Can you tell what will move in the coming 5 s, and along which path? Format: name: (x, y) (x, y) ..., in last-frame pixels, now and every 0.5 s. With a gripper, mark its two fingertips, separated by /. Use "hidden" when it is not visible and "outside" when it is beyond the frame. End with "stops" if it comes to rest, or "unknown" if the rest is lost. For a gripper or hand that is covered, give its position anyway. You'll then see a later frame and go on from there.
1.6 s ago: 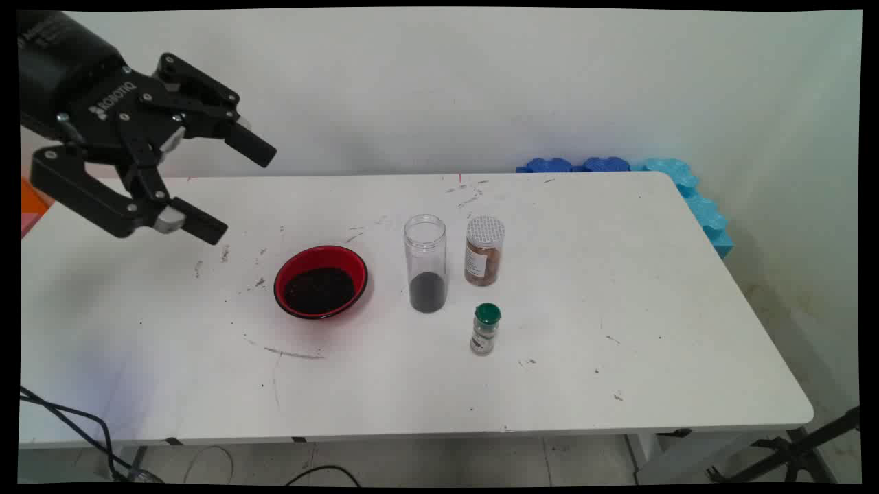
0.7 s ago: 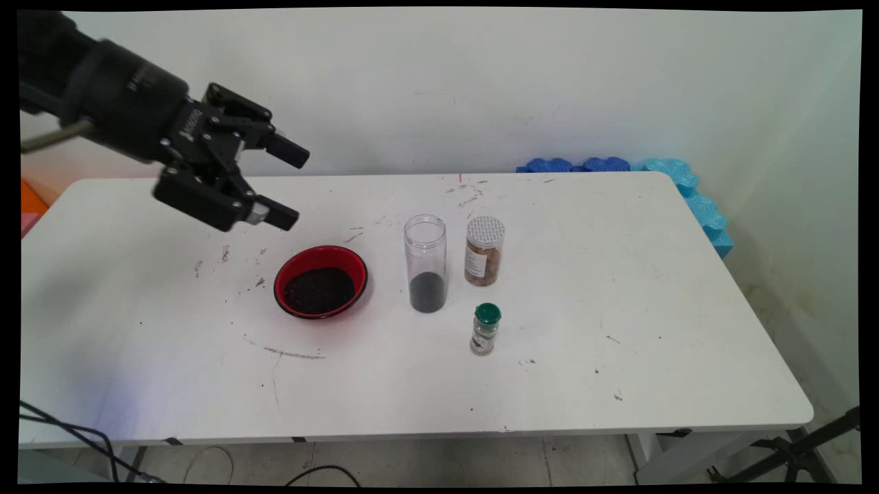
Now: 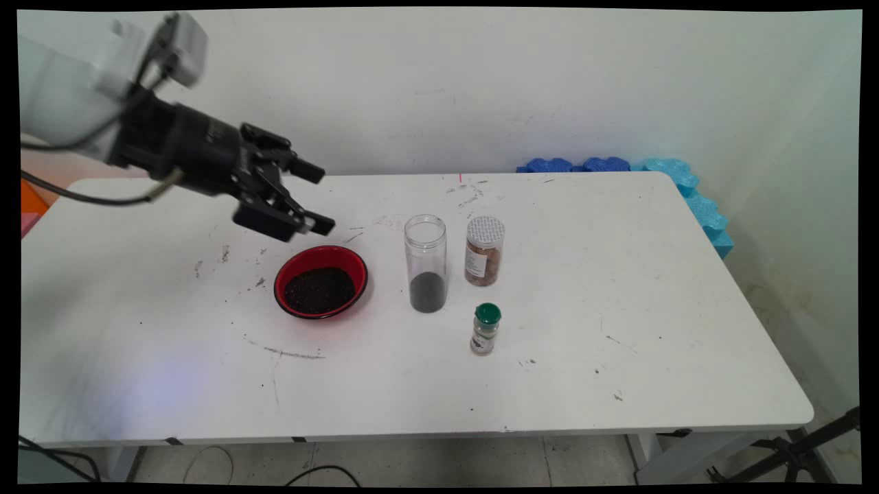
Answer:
tall clear plastic jar: (426, 262) (426, 262) (426, 262) (426, 262) (426, 262) (426, 264) (410, 267) (372, 265) (329, 264) (298, 261) (279, 258)
black granules: (427, 291) (427, 291) (427, 291) (427, 291) (427, 291) (426, 293) (412, 298) (377, 301) (339, 308) (312, 311) (295, 313)
black two-finger gripper: (331, 228)/(321, 177) (363, 245)/(349, 198) (394, 262)/(377, 217) (416, 270)/(399, 225) (433, 275)/(418, 233) (437, 272)/(425, 242) (420, 275)/(409, 243) (379, 274)/(373, 237) (332, 275)/(333, 233) (297, 273)/(304, 228) (276, 269)/(288, 225)

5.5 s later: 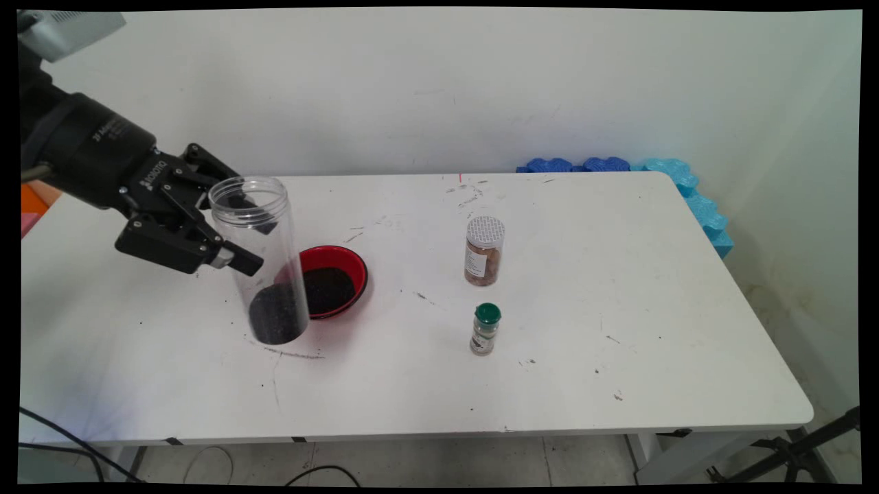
tall clear plastic jar: (262, 258) (258, 255) (255, 260) (261, 268) (287, 259) (315, 244) (336, 226) (351, 211) (360, 201) stops
black granules: (277, 313) (267, 313) (262, 319) (271, 327) (307, 313) (347, 289) (375, 262) (393, 237) (398, 220) (394, 211) (386, 211)
black two-finger gripper: (258, 266)/(273, 224) (261, 250)/(264, 224) (263, 244)/(262, 233) (272, 242)/(260, 246) (296, 225)/(272, 245) (321, 204)/(294, 237) (338, 187)/(314, 230) (350, 177)/(329, 225) (354, 171)/(337, 221) stops

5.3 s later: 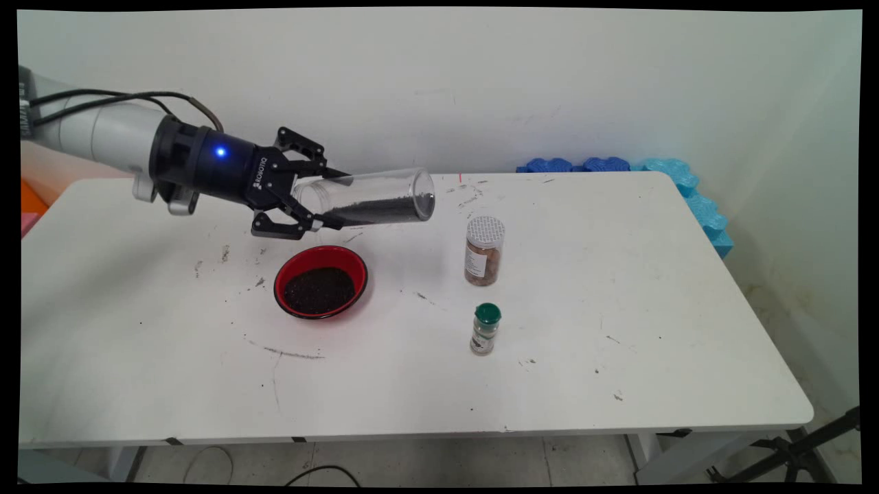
tall clear plastic jar: (364, 199) (361, 203) (361, 203) (363, 197) (366, 190) (369, 182) (370, 175) (371, 168) (371, 163) stops
black granules: (382, 211) (372, 215) (366, 217) (361, 215) (356, 213) (351, 211) (345, 213) (340, 218) (332, 248) (327, 273) (324, 285)
black two-finger gripper: (352, 178)/(342, 224) (347, 187)/(340, 229) (347, 189)/(341, 229) (348, 187)/(344, 224) (350, 182)/(346, 219) (351, 177)/(349, 213) (353, 172)/(352, 206) (354, 165)/(354, 199) (352, 160)/(352, 193) stops

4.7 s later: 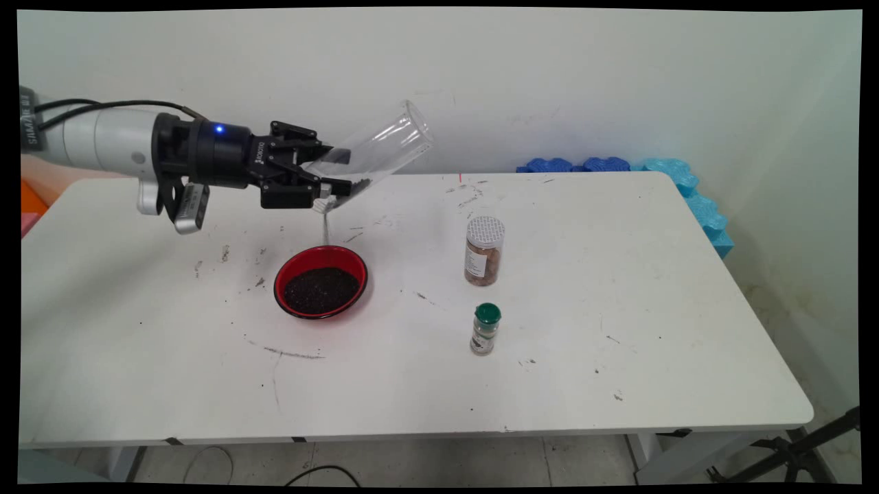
tall clear plastic jar: (367, 159) (365, 160) (363, 168) (360, 188) (360, 202) (364, 211) (367, 220) (370, 220) (373, 216) (375, 212) (379, 209)
black two-finger gripper: (350, 156)/(352, 188) (348, 158)/(350, 189) (347, 166)/(347, 198) (346, 178)/(342, 215) (350, 183)/(341, 223) (358, 182)/(343, 222) (366, 181)/(345, 221) (371, 185)/(354, 211) (374, 190)/(364, 198) (377, 196)/(372, 187) (381, 205)/(379, 181)

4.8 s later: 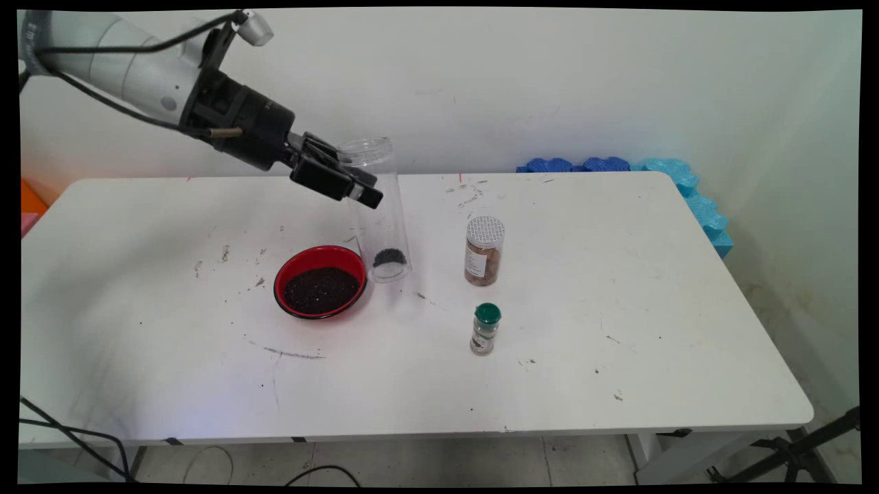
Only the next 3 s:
tall clear plastic jar: (376, 209) (383, 209) (396, 219) (410, 234) (420, 250) (426, 261) (427, 265)
black two-finger gripper: (379, 200)/(375, 182) (383, 212)/(384, 180) (398, 229)/(400, 191) (414, 243)/(413, 207) (426, 257)/(422, 222) (432, 268)/(427, 235) (434, 272)/(429, 240)

